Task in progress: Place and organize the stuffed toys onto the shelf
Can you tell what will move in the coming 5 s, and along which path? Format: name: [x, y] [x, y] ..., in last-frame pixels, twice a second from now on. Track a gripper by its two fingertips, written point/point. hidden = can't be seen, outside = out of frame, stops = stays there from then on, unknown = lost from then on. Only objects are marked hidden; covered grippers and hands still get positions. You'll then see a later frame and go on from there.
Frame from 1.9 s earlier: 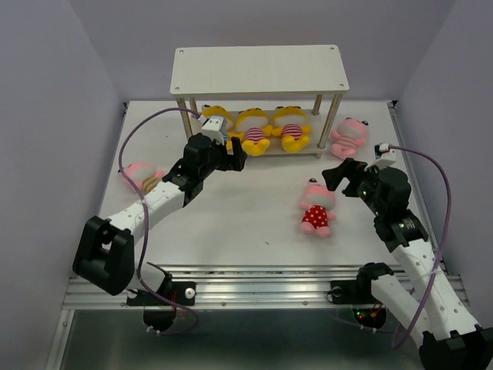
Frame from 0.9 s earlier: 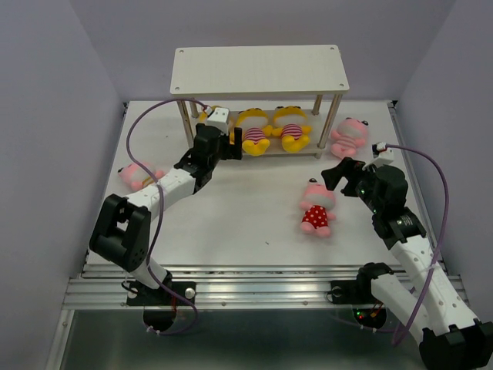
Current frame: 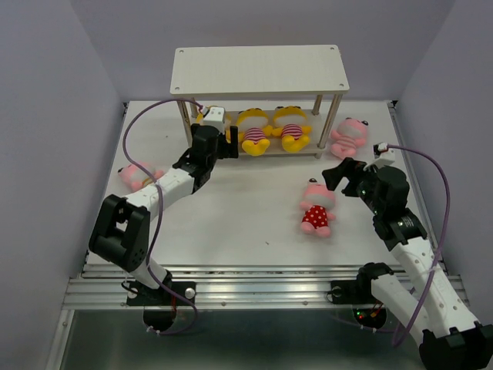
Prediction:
pink plush toy in red polka-dot dress: [317, 207] [317, 207] [317, 207] [317, 207] [315, 207] [310, 160] [301, 96] [290, 69] [296, 65] [302, 60] [300, 61]
robot's left gripper: [210, 139]/[235, 142] [211, 133]/[237, 136] [206, 172]/[230, 171] [205, 184]/[227, 181] [204, 184]/[227, 180] [200, 182]/[223, 178] stops
robot's right gripper: [323, 171]/[346, 173] [322, 178]/[345, 181] [321, 209]/[342, 219] [316, 226]/[329, 234] [322, 226]/[322, 226] [323, 176]/[323, 176] [320, 118]/[320, 118] [303, 82]/[303, 82] [318, 75]/[318, 75] [316, 75]/[317, 75] [315, 72]/[322, 73]

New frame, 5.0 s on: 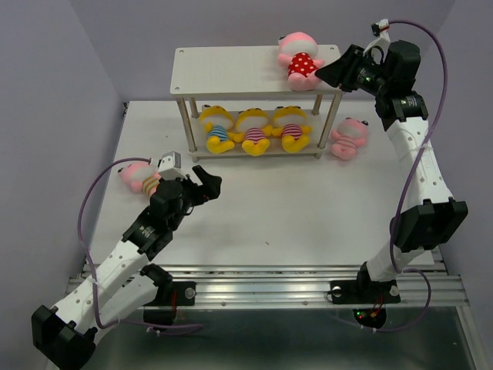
pink plush toy with orange stripes: [145, 180] [145, 180] [145, 180] [145, 180] [145, 180] [143, 172] [126, 131] [174, 73] [222, 60] [243, 57] [251, 58]
robot's left gripper: [197, 183]/[220, 178] [196, 183]/[219, 177] [181, 192]/[202, 177] [150, 202]/[166, 181] [148, 201]/[160, 185] [155, 192]/[155, 192] [140, 158]/[140, 158] [162, 83]/[162, 83] [215, 80]/[215, 80] [237, 72]/[237, 72] [246, 68]/[246, 68]
robot's right gripper: [315, 72]/[322, 73] [314, 68]/[327, 71] [340, 62]/[363, 66] [351, 127]/[373, 141] [348, 142]/[370, 156] [349, 143]/[371, 157] [346, 154]/[369, 167] [347, 160]/[370, 171] stops

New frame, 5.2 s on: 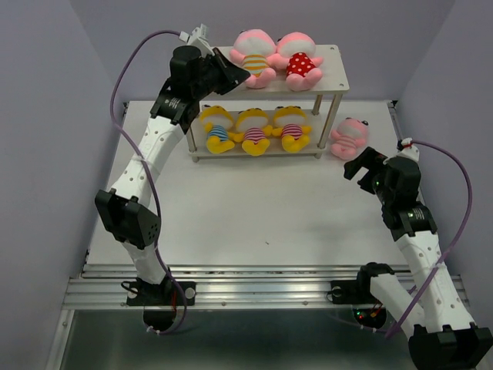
robot's left gripper: [248, 73]/[248, 73] [248, 74]/[253, 72] [242, 76]/[253, 70] [238, 81]/[253, 74] [244, 81]/[261, 76] [250, 80]/[253, 79] [252, 78]/[252, 78] [247, 82]/[247, 82] [242, 81]/[252, 85] [233, 77]/[256, 86] [190, 136]/[215, 137]
robot's right gripper: [348, 163]/[371, 175] [348, 163]/[372, 174] [348, 163]/[372, 174] [348, 163]/[371, 175] [346, 164]/[370, 176] [346, 164]/[370, 176] [346, 164]/[370, 175] [347, 164]/[370, 175] [347, 164]/[370, 175] [346, 164]/[369, 175] [345, 170]/[367, 184]

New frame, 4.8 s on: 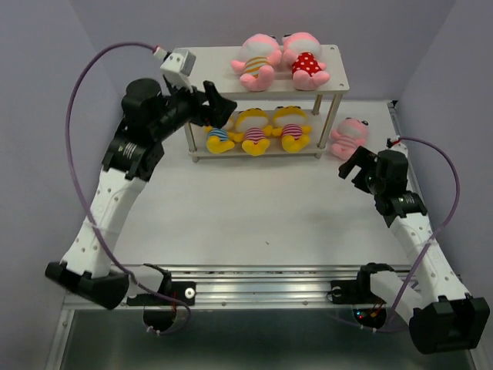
pink plush toy with pink-white stripes: [349, 138] [349, 138] [349, 138] [350, 143] [354, 157] [334, 183] [304, 194] [295, 195] [290, 193] [269, 170] [224, 120]
robot's left gripper: [210, 95]/[236, 102] [192, 166]/[215, 160] [198, 176]/[219, 170] [199, 178]/[220, 171] [214, 182]/[233, 177] [258, 206]/[277, 203] [283, 209]/[302, 206] [287, 212]/[298, 210] [290, 210]/[290, 210] [265, 195]/[266, 195] [226, 154]/[226, 154]
robot's right gripper: [342, 166]/[365, 179] [350, 155]/[370, 171] [346, 147]/[363, 160] [353, 151]/[355, 152] [357, 168]/[357, 168] [338, 195]/[338, 195] [312, 206]/[312, 206] [303, 206]/[303, 206] [299, 203]/[308, 209] [312, 189]/[330, 200] [318, 189]/[337, 200]

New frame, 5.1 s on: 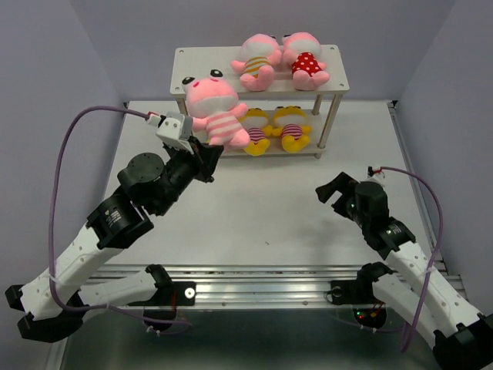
pink plush toy with pink-white stripes: [215, 110] [200, 62] [204, 68] [203, 63] [206, 64] [201, 59] [201, 59] [201, 59] [202, 59] stops
robot's left gripper: [222, 145]/[223, 145] [201, 97]/[201, 97] [197, 95]/[198, 95] [196, 88]/[197, 88] [196, 84]/[197, 84] [194, 80]/[196, 81] [190, 78]/[205, 83] [189, 76]/[207, 83] [187, 69]/[206, 76] [196, 72]/[198, 73] [193, 73]/[195, 74]

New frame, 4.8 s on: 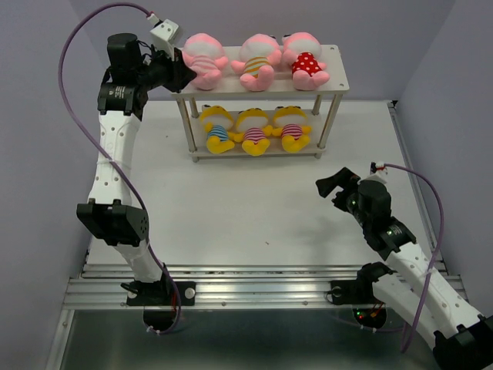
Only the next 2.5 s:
robot's left gripper: [193, 72]/[195, 73] [194, 74]/[196, 76] [191, 72]/[198, 77] [188, 69]/[198, 76] [174, 55]/[198, 70] [136, 141]/[159, 127]
robot's right gripper: [318, 180]/[337, 191] [318, 181]/[337, 192] [318, 181]/[337, 192] [318, 181]/[337, 192] [318, 180]/[337, 191] [334, 182]/[355, 196]

